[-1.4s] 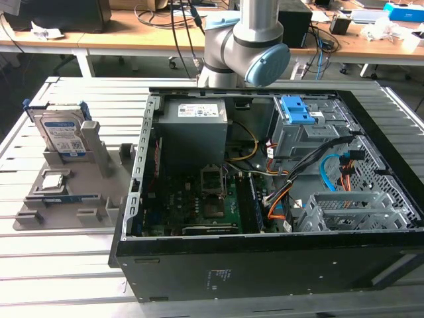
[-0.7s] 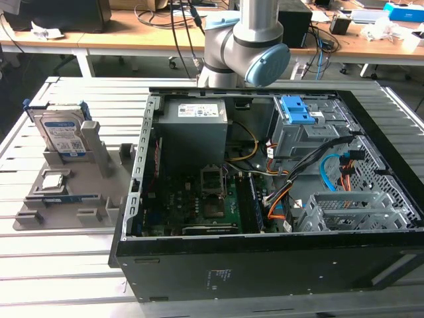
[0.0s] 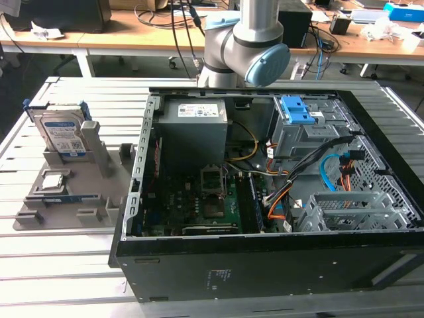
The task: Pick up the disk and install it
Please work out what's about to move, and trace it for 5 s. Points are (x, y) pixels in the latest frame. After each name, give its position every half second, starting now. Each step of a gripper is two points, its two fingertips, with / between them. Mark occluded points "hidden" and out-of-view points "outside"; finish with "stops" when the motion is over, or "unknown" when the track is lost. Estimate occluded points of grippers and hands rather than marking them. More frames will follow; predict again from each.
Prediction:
black two-finger gripper: outside outside outside (1, 88)/(16, 73) (4, 92)/(20, 76) (8, 96)/(25, 79) (15, 101)/(31, 85) (23, 107)/(38, 90) (28, 111)/(43, 95) (34, 115)/(48, 99) (40, 120)/(53, 104)

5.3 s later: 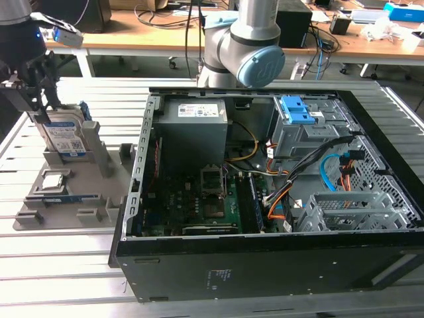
black two-finger gripper: (44, 123)/(56, 107) (46, 127)/(58, 111) (49, 130)/(60, 114) (50, 132)/(60, 116) (51, 131)/(61, 116) (51, 131)/(61, 116) (51, 131)/(61, 116) (51, 132)/(60, 117) (53, 130)/(59, 121) stops

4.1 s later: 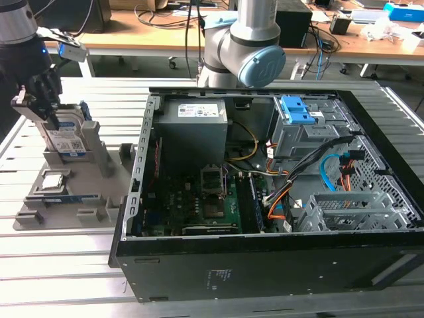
hard disk in blue caddy: (64, 133) (64, 132) (64, 132) (64, 131) (64, 131) (63, 129) (62, 127) (61, 124) (59, 122) stops
black two-finger gripper: (53, 130)/(58, 121) (53, 129)/(58, 121) (53, 129)/(58, 121) (53, 129)/(58, 121) (53, 128)/(57, 120) (52, 126)/(56, 118) (50, 124)/(55, 116) (49, 121)/(54, 113) (48, 119)/(53, 111) stops

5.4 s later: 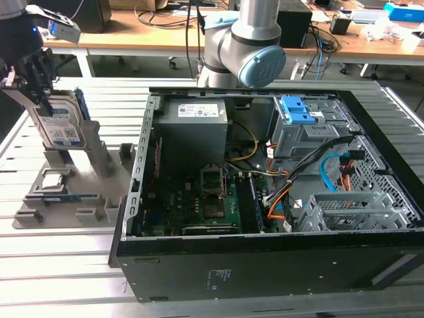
hard disk in blue caddy: (58, 119) (58, 119) (57, 118) (57, 117) (56, 115) (55, 114) (54, 112) (53, 110) (53, 109) (52, 107) (51, 105)
black two-finger gripper: (46, 116)/(51, 108) (45, 115)/(50, 107) (45, 114)/(50, 106) (44, 113)/(49, 105) (43, 111)/(49, 103) (43, 109)/(48, 101) (42, 108)/(47, 100) (41, 106)/(46, 98) (39, 103)/(45, 95) (38, 101)/(44, 93) (37, 99)/(42, 91)

